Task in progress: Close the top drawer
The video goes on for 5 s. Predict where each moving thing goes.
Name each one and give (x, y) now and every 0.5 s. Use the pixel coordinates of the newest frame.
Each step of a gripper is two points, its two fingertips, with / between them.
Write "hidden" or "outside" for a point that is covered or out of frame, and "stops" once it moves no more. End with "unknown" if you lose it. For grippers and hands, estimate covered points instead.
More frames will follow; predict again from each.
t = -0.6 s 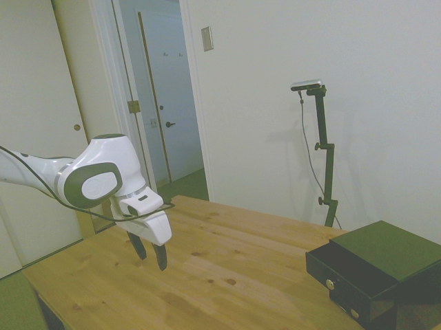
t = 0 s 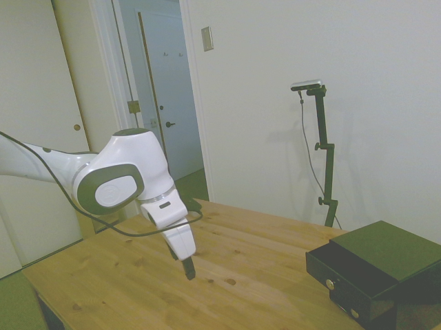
black drawer with round knob: (348, 278) (348, 278) (348, 278) (348, 278) (348, 278) (348, 278) (349, 277) (351, 276) (355, 274) (358, 273) (360, 271)
gripper: (190, 273)/(177, 255) (241, 275)/(228, 253) (289, 293)/(272, 266) (309, 290)/(289, 265) (310, 288)/(292, 265) (307, 280)/(299, 269) (312, 272)/(311, 270) (322, 263)/(322, 263) (334, 262)/(334, 262) (344, 261)/(344, 261) (351, 261)/(351, 261)

